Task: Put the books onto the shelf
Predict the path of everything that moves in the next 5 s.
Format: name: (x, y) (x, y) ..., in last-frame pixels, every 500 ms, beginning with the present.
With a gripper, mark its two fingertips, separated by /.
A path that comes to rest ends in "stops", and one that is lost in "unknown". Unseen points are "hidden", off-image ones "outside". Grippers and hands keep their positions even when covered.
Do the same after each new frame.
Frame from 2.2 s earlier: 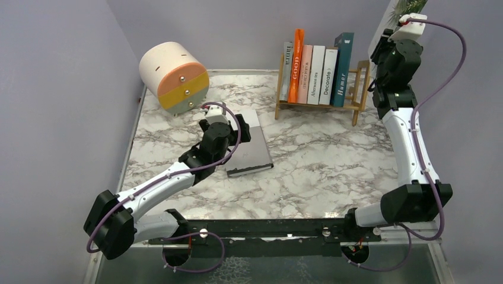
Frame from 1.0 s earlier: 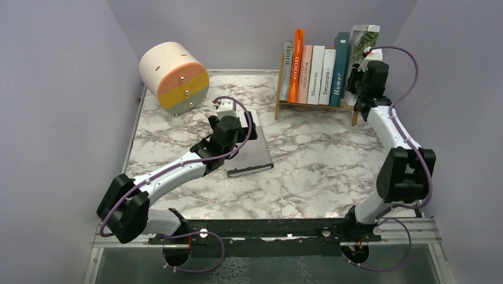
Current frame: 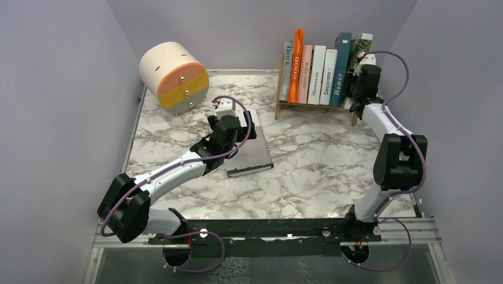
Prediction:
palm-leaf cover book: (357, 71) (356, 71) (355, 70) (353, 70) (344, 70) (340, 71) (339, 71) (334, 71) stops
wooden book rack: (322, 89) (322, 89) (322, 89) (322, 89) (316, 88) (313, 88) stops
thin grey book: (287, 71) (287, 71) (287, 71) (286, 71) (278, 70) (275, 69) (274, 69) stops
orange book: (296, 66) (296, 66) (296, 66) (295, 66) (288, 64) (285, 64) stops
pink book: (305, 74) (305, 74) (305, 74) (303, 74) (296, 73) (292, 72) stops
plain white book: (316, 75) (315, 75) (315, 75) (314, 75) (307, 74) (303, 74) stops
white Decorate book: (328, 76) (327, 76) (326, 76) (325, 76) (317, 76) (314, 76) stops
teal Humor book: (340, 70) (339, 70) (338, 69) (336, 69) (329, 69) (325, 69) stops
robot's left gripper: (229, 126)/(253, 124) (228, 126)/(252, 123) (229, 126)/(252, 123) (227, 126)/(251, 124) (226, 126)/(249, 123) (224, 126)/(248, 123) (223, 128)/(247, 125) (224, 127)/(247, 124) (221, 129)/(245, 125) (216, 138)/(238, 133) (217, 148)/(238, 143)
robot's right gripper: (346, 85)/(352, 86) (344, 85)/(353, 86) (344, 79)/(358, 81) (341, 75)/(357, 78) (333, 75)/(348, 77) (330, 75)/(344, 78) (329, 80)/(346, 84) (317, 91)/(332, 95) (320, 86)/(336, 90) (327, 90)/(344, 93) (286, 130)/(301, 127)

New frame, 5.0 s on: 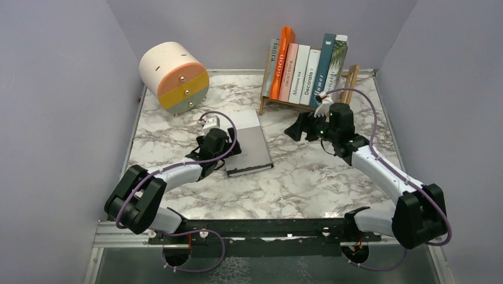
grey and white book: (247, 144) (247, 144) (248, 144) (248, 146) (251, 145) (252, 145) (251, 145) (251, 144) (251, 141) (251, 136) (251, 133)
robot's left gripper: (217, 148)/(238, 143) (221, 147)/(236, 143) (226, 146)/(229, 145) (226, 146)/(227, 146) (228, 147)/(229, 147) (230, 145)/(231, 144) (231, 139)/(232, 139) (231, 138)/(232, 138) (232, 133)/(233, 133) (234, 125)/(235, 125) (235, 123)/(235, 123)
robot's right gripper: (286, 130)/(301, 128) (273, 143)/(287, 141) (271, 144)/(284, 143) (269, 146)/(282, 146) (263, 146)/(274, 146) (263, 146)/(271, 147) (264, 147)/(270, 149) (263, 150)/(269, 152) (263, 146)/(269, 151) (260, 143)/(265, 150) (259, 142)/(263, 148)

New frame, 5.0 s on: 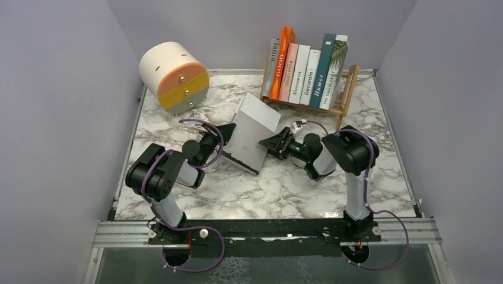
grey and white book: (251, 133) (250, 134) (249, 137) (249, 137) (246, 136) (240, 134) (244, 137) (244, 139) (241, 141) (247, 125) (276, 87)
robot's left gripper: (235, 123)/(235, 123) (229, 126)/(230, 126) (229, 131)/(230, 131) (229, 132)/(230, 132) (227, 132)/(228, 132) (221, 132)/(222, 131) (225, 135)/(225, 134) (224, 136)/(225, 136) (220, 142)/(222, 140) (214, 138)/(218, 135) (208, 117)/(215, 114)
robot's right gripper: (259, 142)/(263, 148) (261, 139)/(264, 146) (262, 140)/(266, 146) (262, 140)/(266, 146) (257, 138)/(263, 145) (251, 134)/(257, 141) (239, 145)/(245, 150) (240, 148)/(244, 152) (238, 152)/(242, 154) (245, 140)/(249, 141) (267, 108)/(273, 107)

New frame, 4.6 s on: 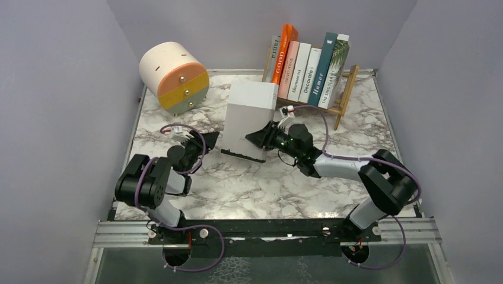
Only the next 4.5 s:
grey and white book: (248, 121) (283, 78) (339, 50) (360, 52) (361, 62) (352, 69) (349, 73) stops
robot's left gripper: (212, 133)/(217, 131) (209, 116)/(217, 113) (219, 113)/(229, 112) (219, 118)/(229, 117) stops
robot's right gripper: (247, 135)/(251, 135) (275, 97)/(282, 97) (324, 72)/(334, 74) (354, 74)/(364, 76) (348, 82)/(357, 83) (342, 85)/(351, 86) (340, 90)/(348, 91) (339, 89)/(346, 91) (336, 88)/(346, 90) (340, 73)/(359, 78)

